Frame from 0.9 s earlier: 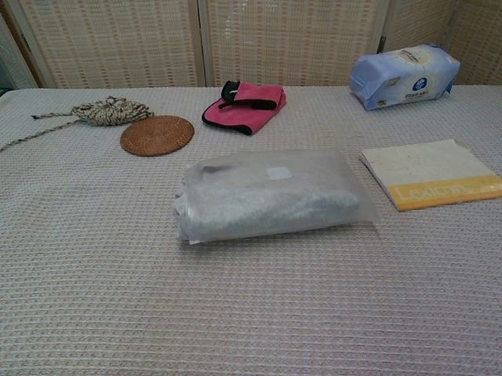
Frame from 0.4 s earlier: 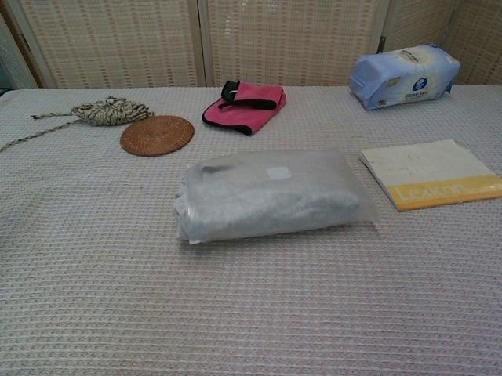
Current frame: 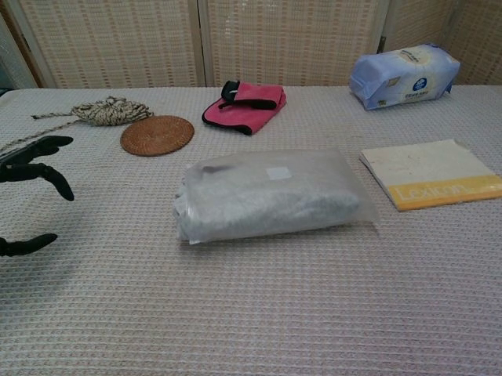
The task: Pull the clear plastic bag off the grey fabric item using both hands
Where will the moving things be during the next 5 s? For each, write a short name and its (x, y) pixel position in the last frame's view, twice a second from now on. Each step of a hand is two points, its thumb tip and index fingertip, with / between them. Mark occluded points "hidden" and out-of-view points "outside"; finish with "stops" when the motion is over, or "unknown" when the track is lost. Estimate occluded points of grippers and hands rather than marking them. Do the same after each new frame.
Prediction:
left robot hand: (56, 236)/(71, 199) (131, 232)/(141, 210) (163, 225)/(171, 206) (178, 229)/(184, 211) (192, 229)/(197, 213) (196, 226)/(199, 216) (186, 227)/(189, 219) (187, 230)/(190, 222) (183, 225)/(186, 216) (179, 217)/(183, 208) (177, 213)/(181, 204)
right robot hand: outside outside outside outside outside outside outside (486, 208)/(483, 191) (414, 212)/(411, 195) (385, 222)/(381, 194) (366, 218)/(363, 188)

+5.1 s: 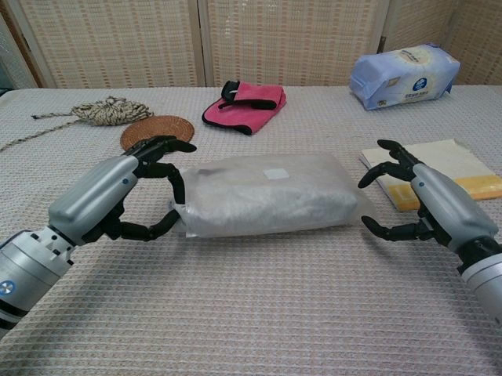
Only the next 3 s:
clear plastic bag: (272, 195) (271, 193) (279, 191) (317, 186) (398, 175) (416, 197) (414, 197)
grey fabric item: (263, 196) (261, 194) (261, 194) (247, 202) (192, 228) (184, 230) (184, 230)
left robot hand: (177, 212)/(180, 204) (173, 208)/(177, 199) (170, 204)/(173, 195) (143, 193)/(146, 184) (67, 177)/(74, 169) (75, 222)/(87, 121) outside
right robot hand: (362, 217)/(360, 186) (364, 208)/(369, 200) (373, 200)/(377, 195) (399, 187)/(403, 182) outside outside outside

